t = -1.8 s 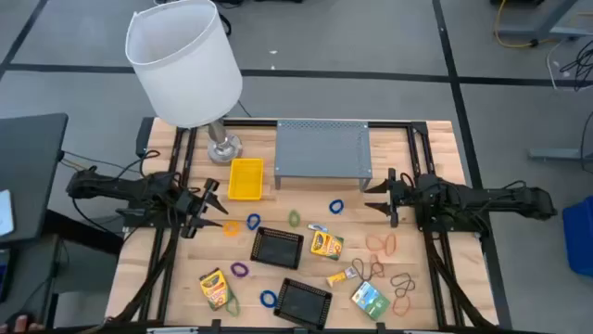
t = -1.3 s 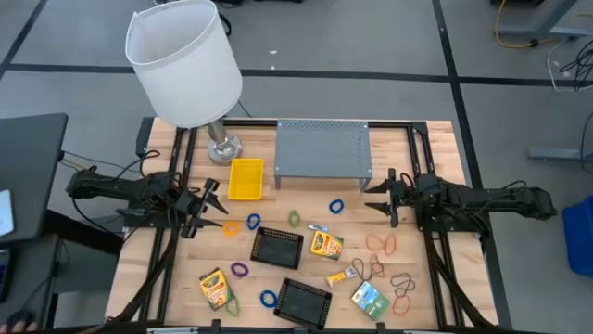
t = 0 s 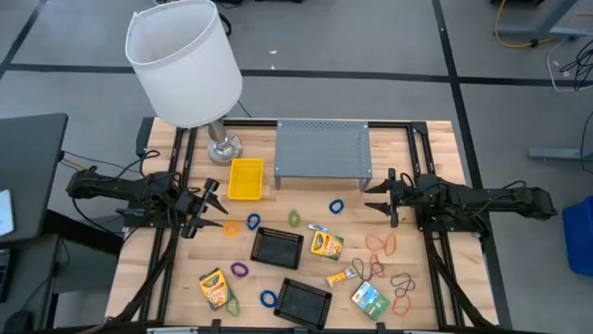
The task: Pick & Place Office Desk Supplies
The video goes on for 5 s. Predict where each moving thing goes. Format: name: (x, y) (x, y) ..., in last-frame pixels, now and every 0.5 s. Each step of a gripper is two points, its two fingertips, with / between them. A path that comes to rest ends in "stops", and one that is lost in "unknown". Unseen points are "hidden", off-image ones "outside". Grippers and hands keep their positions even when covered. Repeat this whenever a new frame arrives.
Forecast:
robot's left gripper: (228, 214)/(223, 226) (229, 210)/(224, 223) (228, 203)/(223, 216) (230, 202)/(225, 214) (240, 202)/(236, 213) stops
robot's right gripper: (364, 204)/(364, 192) (364, 204)/(364, 191) (364, 198)/(364, 185) (364, 198)/(363, 188) (345, 222)/(343, 209) (332, 246)/(330, 233) (326, 244)/(326, 232) (324, 244)/(324, 233) (324, 244)/(324, 232) (327, 238)/(328, 226) (329, 238)/(330, 226)

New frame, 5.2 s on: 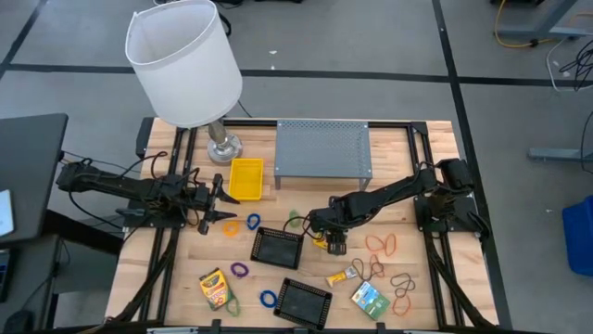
yellow crayon box: (329, 241) (328, 240) (327, 245) (324, 253) (323, 258) (318, 256) (302, 235) (277, 195) (268, 178) (268, 181) (268, 186)
robot's left gripper: (241, 204)/(238, 215) (241, 204)/(238, 215) (241, 204)/(238, 216) (241, 204)/(238, 216) (241, 204)/(238, 215) (240, 205)/(237, 216) (238, 204)/(233, 215) (246, 187)/(243, 202) (264, 179)/(264, 194) (268, 175)/(270, 190) (268, 175)/(269, 187)
robot's right gripper: (330, 238)/(331, 225) (325, 236)/(326, 223) (323, 242)/(323, 233) (321, 245)/(321, 245) (319, 247)/(319, 247) (316, 247)/(316, 247) (297, 226)/(297, 226) (283, 184)/(283, 184) (277, 172)/(277, 172) (277, 176)/(277, 176) (277, 183)/(277, 183)

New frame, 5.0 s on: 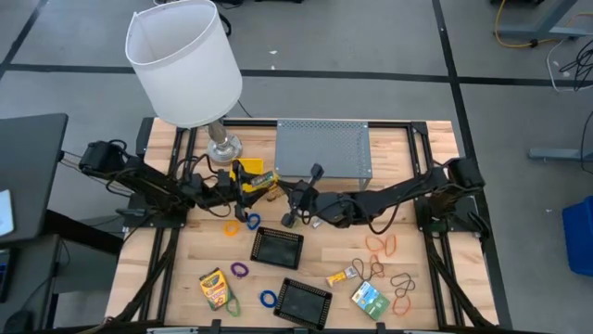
yellow crayon box: (268, 186) (268, 188) (267, 202) (266, 216) (265, 230) (265, 233) (265, 236) (266, 238) stops
robot's left gripper: (268, 175)/(269, 187) (268, 182)/(269, 189) (266, 199)/(266, 206) (257, 212)/(259, 218) (265, 223)/(268, 228) (266, 227)/(269, 232) (266, 228)/(269, 233) (264, 225)/(272, 237) (262, 224)/(270, 237) (259, 231)/(265, 244) (241, 260)/(243, 274)
robot's right gripper: (277, 183)/(277, 183) (275, 187)/(276, 187) (278, 214)/(281, 206) (293, 236)/(298, 223) (309, 253)/(313, 241) (315, 264)/(319, 251) (314, 262)/(318, 250) (300, 257)/(304, 244) (297, 255)/(300, 242) (296, 257)/(299, 245) (297, 270)/(298, 256)

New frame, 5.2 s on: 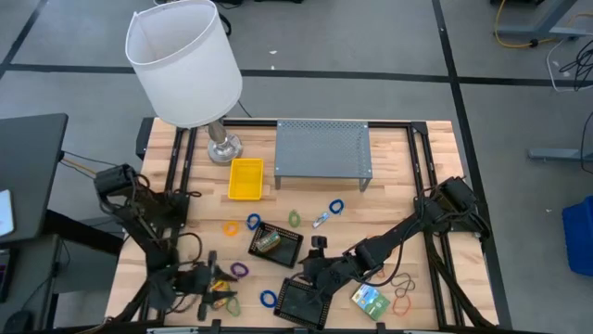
robot's left gripper: (240, 283)/(239, 294) (236, 300)/(231, 312) (224, 274)/(221, 291) (208, 273)/(208, 290) (211, 271)/(212, 288) (215, 271)/(218, 286) (219, 277)/(219, 278) (216, 273)/(217, 274) (216, 264)/(217, 271) (217, 265)/(219, 278) (218, 267)/(219, 279)
robot's right gripper: (299, 277)/(299, 264) (307, 285)/(305, 272) (317, 289)/(314, 276) (323, 290)/(319, 277) stops

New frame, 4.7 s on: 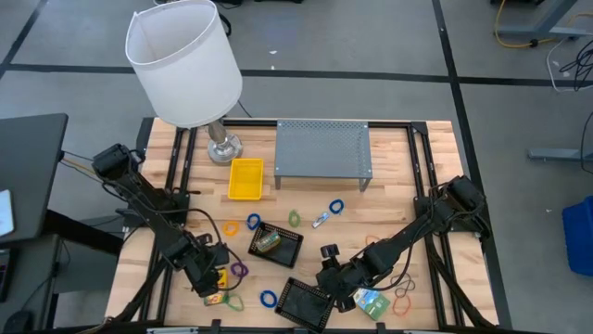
yellow crayon box: (216, 287) (216, 287) (216, 287) (224, 281) (235, 275) (253, 264) (270, 246) (276, 245) stops
green hair tie: (233, 302) (233, 302) (233, 302) (239, 293) stops
robot's left gripper: (217, 265)/(219, 279) (218, 268)/(219, 279) (219, 271)/(219, 274) (225, 267)/(225, 267) (237, 264)/(237, 264) (252, 253)/(252, 253) (272, 232)/(272, 232) (276, 234)/(276, 234) (276, 233)/(276, 233) (278, 237)/(278, 238) (283, 237)/(284, 242)
robot's right gripper: (323, 289)/(319, 276) (323, 289)/(319, 276) (323, 289)/(319, 277) (323, 289)/(319, 277) (323, 290)/(319, 277) (317, 284)/(315, 277) (296, 279)/(296, 279) (285, 264)/(285, 264) (284, 253)/(284, 253) (285, 247)/(285, 247) (286, 245)/(286, 245)

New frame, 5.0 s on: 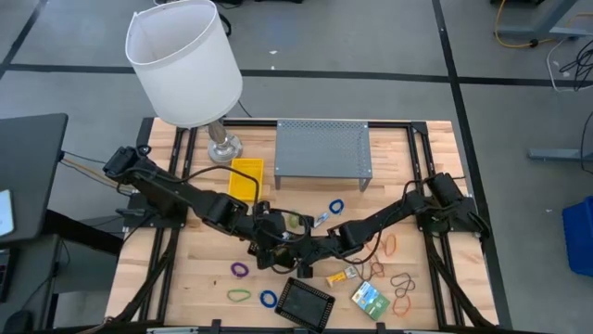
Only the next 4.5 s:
robot's left gripper: (283, 237)/(284, 242) (294, 243)/(293, 249) (289, 248)/(289, 255) (288, 247)/(289, 254) (291, 246)/(291, 253) (291, 246)/(291, 253) (290, 246)/(290, 253) (291, 245)/(292, 252) (293, 246)/(293, 253) (296, 243)/(297, 250)
robot's right gripper: (286, 245)/(286, 245) (289, 246)/(289, 246) (282, 243)/(282, 243) (282, 242)/(282, 242) (281, 243)/(281, 243) (290, 247)/(290, 247) (301, 256)/(301, 256) (287, 244)/(287, 244) stops

